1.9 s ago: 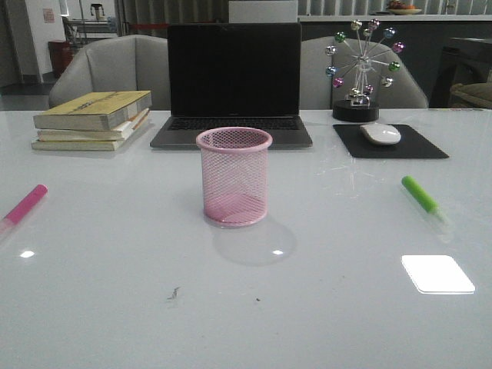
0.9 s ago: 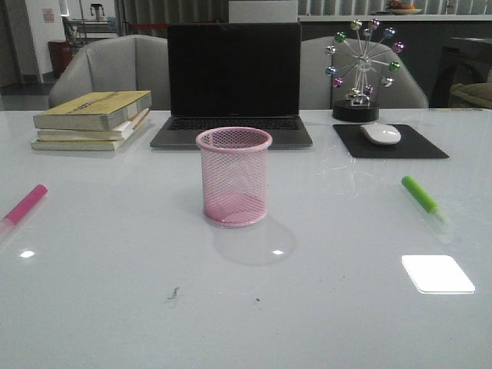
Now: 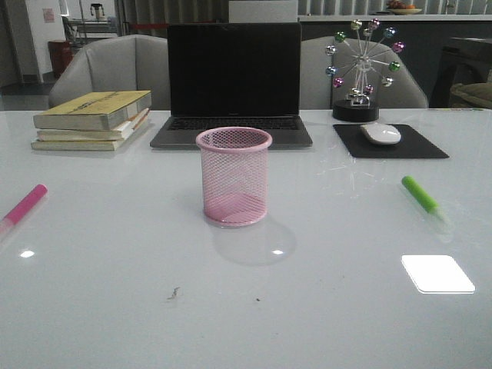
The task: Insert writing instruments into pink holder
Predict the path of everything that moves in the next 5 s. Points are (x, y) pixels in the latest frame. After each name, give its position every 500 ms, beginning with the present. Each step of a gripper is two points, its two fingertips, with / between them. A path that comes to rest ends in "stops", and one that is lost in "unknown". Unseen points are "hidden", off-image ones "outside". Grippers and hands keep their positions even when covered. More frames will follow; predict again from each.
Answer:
green highlighter: (425, 201) (425, 201) (425, 201) (425, 201) (425, 201) (425, 201) (425, 201) (425, 201) (424, 202) (416, 186) (371, 78)
robot's right gripper: outside outside outside outside (489, 33)/outside (428, 111)/(467, 110) (404, 168)/(438, 169) (402, 191)/(436, 191) (402, 204)/(434, 204) (407, 203)/(426, 203) (369, 75)/(388, 76)

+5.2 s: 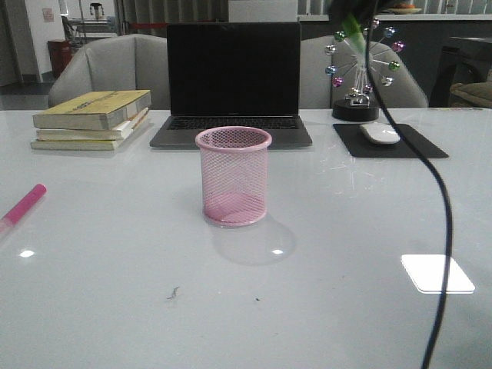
green highlighter: (350, 25) (254, 39) (224, 97) (226, 121) (234, 164) (239, 165) stops
robot's left gripper: outside outside outside outside outside outside outside outside outside outside outside/(26, 119)
robot's right gripper: (339, 25)/(358, 26) (235, 19)/(256, 21) (211, 84)/(231, 83) (212, 101)/(232, 100) (207, 101)/(238, 98) (307, 13)/(341, 9) outside outside outside stops

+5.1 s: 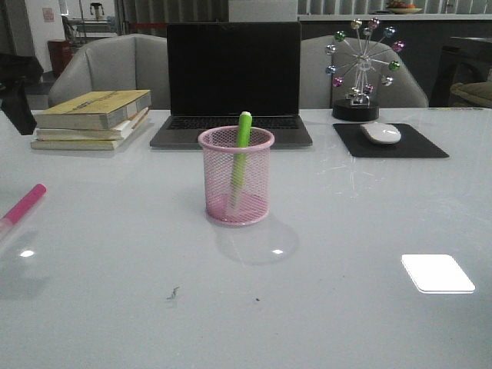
pink highlighter: (20, 211) (20, 211) (20, 211) (19, 210) (16, 210) (13, 209) (56, 126) (146, 12) (207, 30) (239, 61) (241, 81)
robot's left gripper: outside/(31, 132) (13, 188)/(49, 184) (20, 210)/(55, 206) (19, 209)/(54, 207) outside/(34, 230) (5, 233)/(22, 233) (28, 215)/(43, 216) (154, 1)/(169, 0) (227, 6)/(243, 4) (241, 72)/(257, 72) (244, 86)/(259, 85)

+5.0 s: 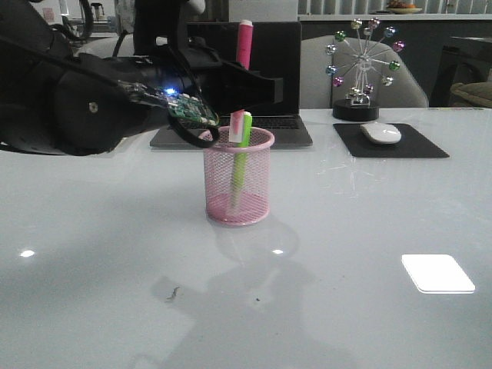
pink highlighter: (241, 81) (235, 162) (243, 167) stops
robot's left gripper: (244, 86)/(259, 85) (239, 86)/(265, 85) (203, 22)/(230, 18) outside outside outside outside stops

